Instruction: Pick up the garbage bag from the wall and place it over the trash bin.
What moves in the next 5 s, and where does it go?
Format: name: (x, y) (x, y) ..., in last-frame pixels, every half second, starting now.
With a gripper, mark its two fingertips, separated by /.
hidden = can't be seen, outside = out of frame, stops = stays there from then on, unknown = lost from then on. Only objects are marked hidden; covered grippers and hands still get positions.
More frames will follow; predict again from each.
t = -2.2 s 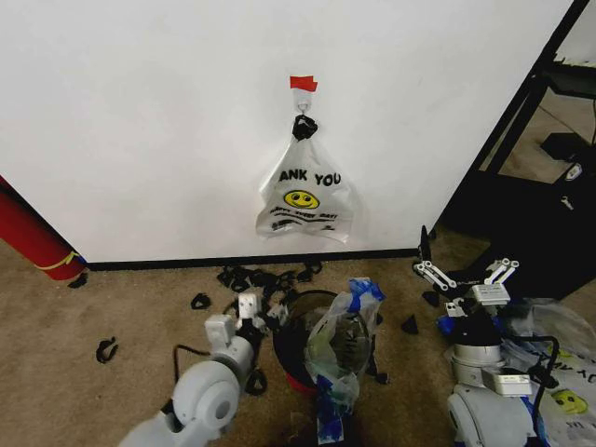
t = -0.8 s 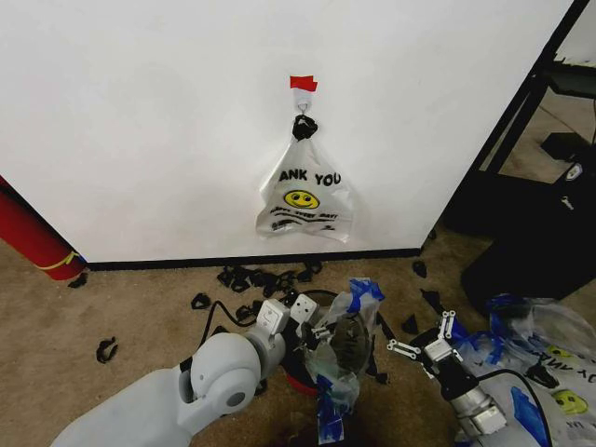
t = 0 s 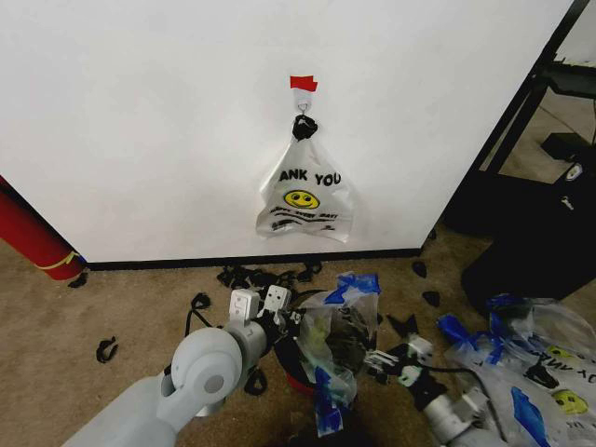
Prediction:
clear plastic bag with blue handles: (337, 345) (338, 347) (339, 351) (339, 351) (338, 339) (336, 326) (339, 317) stops
red trash bin with black rim: (321, 342) (321, 342) (323, 344) (325, 345) (332, 340) (339, 335) (345, 327) (345, 323) stops
robot's left gripper: (304, 310)/(304, 310) (316, 313)/(316, 313) (317, 314)/(317, 314) (316, 316)/(317, 316) (300, 311)/(300, 311) (270, 296)/(270, 296) (274, 288)/(281, 292) (295, 283)/(317, 309) (301, 282)/(315, 296) (313, 286)/(313, 286) (320, 299)/(324, 305)
robot's right gripper: (385, 318)/(357, 329) (367, 325)/(338, 333) (362, 329)/(343, 334) (355, 337)/(351, 337) (369, 325)/(369, 325) (378, 307)/(377, 307) (379, 298)/(379, 298) (375, 295)/(375, 295) (373, 294)/(373, 294) (372, 298)/(372, 298) (378, 293)/(378, 293)

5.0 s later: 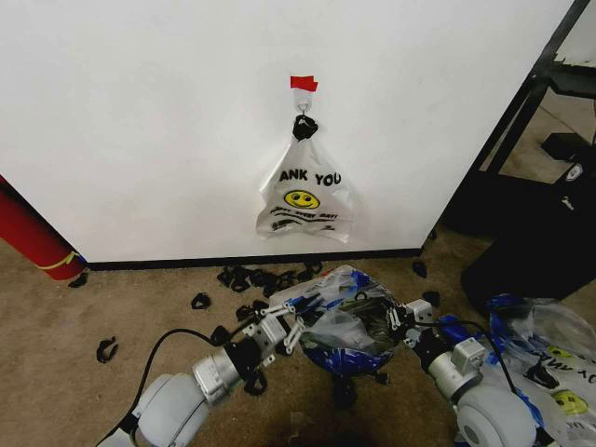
clear plastic bag with blue handles: (340, 318) (334, 321) (330, 321) (331, 327) (323, 335) (326, 322) (330, 308) (332, 297) (331, 296) (332, 297) (337, 298)
red trash bin with black rim: (346, 322) (344, 322) (339, 323) (339, 323) (329, 325) (334, 319) (339, 314) (342, 309) (341, 308) (342, 306) (344, 303)
robot's left gripper: (320, 299)/(324, 305) (321, 301)/(338, 329) (317, 298)/(321, 304) (310, 274)/(310, 274) (283, 263)/(283, 263) (271, 248)/(285, 253) (303, 297)/(325, 341) (321, 322)/(336, 369) (328, 328)/(335, 348) (332, 343)/(332, 343) (329, 354)/(329, 354)
robot's right gripper: (378, 293)/(378, 293) (373, 294)/(373, 294) (369, 293)/(369, 293) (369, 295)/(368, 295) (364, 300)/(364, 300) (374, 298)/(374, 298) (382, 293)/(382, 293) (378, 290)/(378, 290) (378, 289)/(378, 289) (380, 286)/(380, 286) (382, 285)/(382, 285)

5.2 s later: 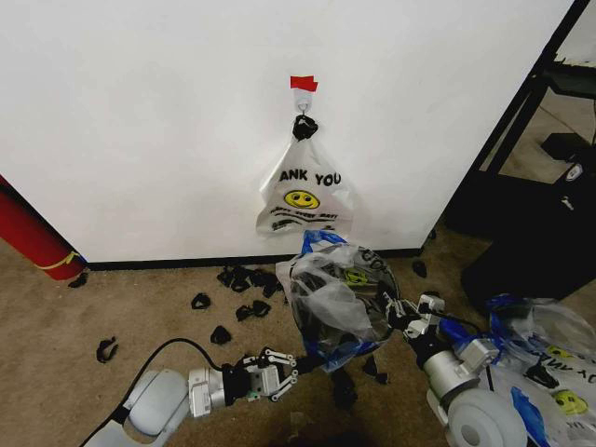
clear plastic bag with blue handles: (339, 298) (332, 296) (345, 283) (343, 283) (342, 284) (339, 285) (334, 285) (336, 282) (345, 279) (336, 284) (321, 287)
red trash bin with black rim: (345, 302) (336, 300) (346, 287) (343, 286) (342, 287) (340, 288) (336, 289) (337, 287) (347, 284) (340, 290) (325, 293)
robot's left gripper: (320, 360)/(320, 360) (298, 347)/(298, 348) (299, 350)/(301, 356) (288, 314)/(305, 334) (292, 308)/(312, 330) (305, 322)/(311, 330) (295, 321)/(295, 321) (286, 322)/(290, 326) (288, 314)/(304, 340) (292, 279)/(315, 287) (320, 296)/(322, 296)
robot's right gripper: (381, 284)/(381, 284) (375, 286)/(375, 286) (386, 278)/(386, 278) (387, 276)/(387, 276) (382, 279)/(381, 279) (381, 278)/(381, 278) (377, 277)/(377, 277) (373, 280)/(373, 280) (385, 276)/(385, 276) (373, 278)/(373, 278) (361, 276)/(361, 276)

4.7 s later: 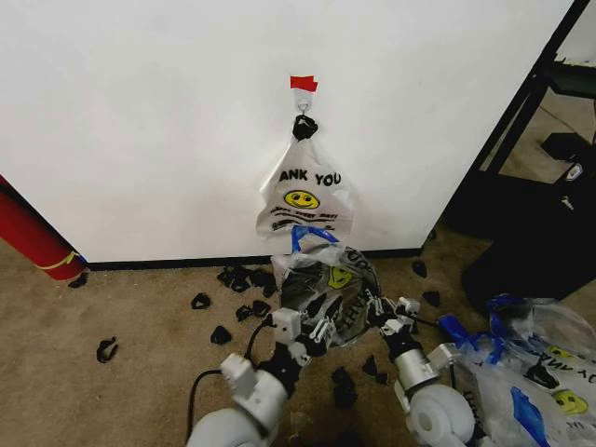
clear plastic bag with blue handles: (327, 288) (318, 287) (312, 290) (305, 296) (300, 299) (303, 297) (298, 300) (291, 308) (294, 304) (292, 306) (287, 311)
red trash bin with black rim: (331, 294) (321, 291) (315, 294) (308, 299) (304, 302) (307, 299) (303, 303) (294, 311) (297, 307) (296, 305) (291, 306)
robot's left gripper: (324, 296)/(339, 300) (320, 292)/(320, 292) (307, 288)/(307, 288) (297, 287)/(297, 287) (306, 287)/(306, 287) (309, 290)/(309, 290) (296, 281)/(296, 281) (281, 268)/(281, 269) (297, 284)/(297, 284) (286, 291)/(286, 291) (287, 298)/(288, 298)
robot's right gripper: (366, 280)/(366, 280) (357, 275)/(357, 275) (350, 279)/(350, 279) (343, 284)/(343, 284) (339, 288)/(339, 288) (345, 284)/(345, 284) (340, 288)/(340, 288) (331, 297)/(331, 297) (335, 287)/(335, 287) (338, 287)/(338, 287) (330, 292)/(329, 292)

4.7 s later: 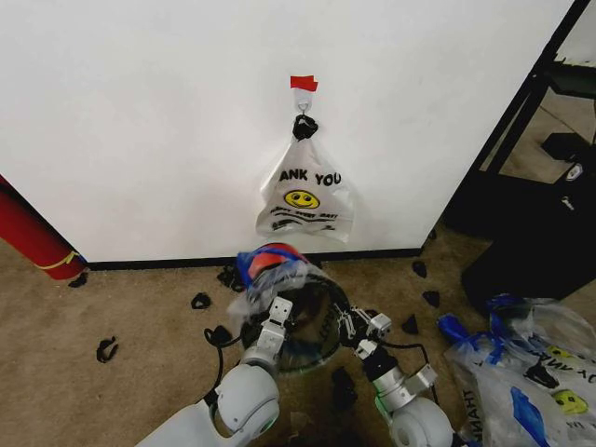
clear plastic bag with blue handles: (290, 310) (286, 312) (284, 312) (287, 305) (297, 296) (308, 301) (318, 306) (319, 312) (318, 309) (325, 293) (338, 275)
red trash bin with black rim: (293, 307) (289, 305) (286, 305) (290, 302) (301, 297) (310, 301) (319, 304) (318, 308) (317, 308) (323, 296) (335, 275)
robot's left gripper: (283, 294)/(283, 294) (285, 298)/(286, 298) (279, 287)/(279, 287) (282, 284)/(282, 284) (303, 304)/(303, 304) (296, 251)/(316, 265) (252, 241)/(285, 262) (238, 243)/(269, 262) (246, 236)/(277, 257) (240, 211)/(276, 229) (241, 265)/(271, 287)
robot's right gripper: (335, 288)/(334, 288) (327, 292)/(327, 292) (323, 293)/(323, 293) (329, 294)/(329, 294) (336, 281)/(335, 281) (350, 285)/(350, 285) (356, 288)/(356, 288) (356, 284)/(356, 284) (351, 291)/(351, 291) (359, 281)/(359, 281) (372, 278)/(372, 278)

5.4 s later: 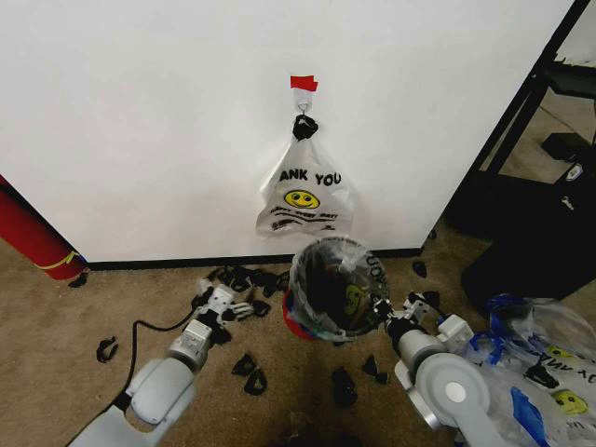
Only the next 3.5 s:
clear plastic bag with blue handles: (338, 290) (330, 305) stops
red trash bin with black rim: (335, 290) (329, 307) stops
robot's left gripper: (218, 270)/(250, 287) (204, 280)/(240, 290) (211, 281)/(248, 291) (212, 283)/(250, 292) (213, 288)/(250, 297) (211, 290)/(250, 296) (190, 242)/(233, 238) (190, 241)/(233, 237)
robot's right gripper: (372, 297)/(372, 297) (365, 308)/(365, 307) (378, 317)/(363, 306) (396, 319)/(368, 301) (399, 308)/(370, 296) (407, 266)/(388, 276) (442, 252)/(403, 253) (436, 256)/(390, 258)

